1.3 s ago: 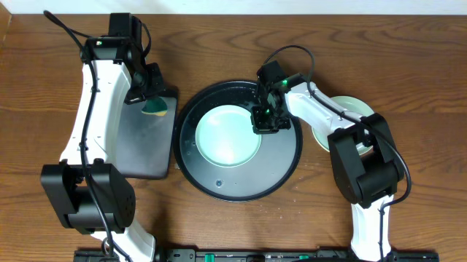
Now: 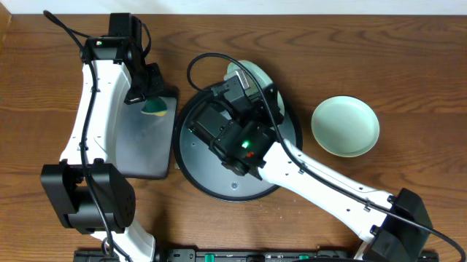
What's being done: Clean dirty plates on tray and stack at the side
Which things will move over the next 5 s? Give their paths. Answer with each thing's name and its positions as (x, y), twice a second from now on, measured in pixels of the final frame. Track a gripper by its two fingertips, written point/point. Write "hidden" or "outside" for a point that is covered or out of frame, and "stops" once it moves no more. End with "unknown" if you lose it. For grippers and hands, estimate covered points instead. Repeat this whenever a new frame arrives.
pale green plate: (255, 95) (257, 98) (321, 92) (352, 111) (344, 122) stops
green and yellow sponge: (154, 103) (154, 103) (154, 103) (154, 103) (137, 118) (135, 134) stops
robot's left gripper: (149, 95)/(151, 94) (149, 95)/(151, 94) (149, 96)/(151, 95) (149, 96)/(151, 95) (128, 112)/(130, 111) (126, 141)/(150, 134) (117, 99)/(144, 90) stops
robot's right gripper: (274, 86)/(274, 86) (264, 98)/(264, 98) (345, 83)/(345, 83) (386, 119)/(386, 119) (366, 122)/(379, 127) (367, 114)/(380, 119) (377, 60)/(422, 67) (406, 85)/(465, 90) (359, 131)/(404, 129) (343, 149)/(382, 147) (343, 149)/(382, 147)

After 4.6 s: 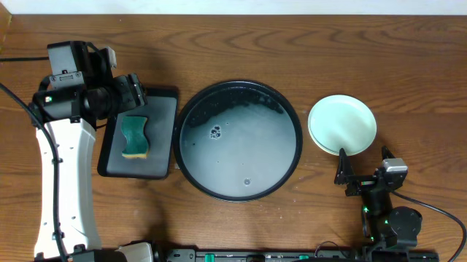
robot's left gripper: (117, 99)/(145, 90) (117, 99)/(145, 90) (116, 99)/(147, 98) (128, 139)/(160, 142) (130, 148)/(161, 149) stops

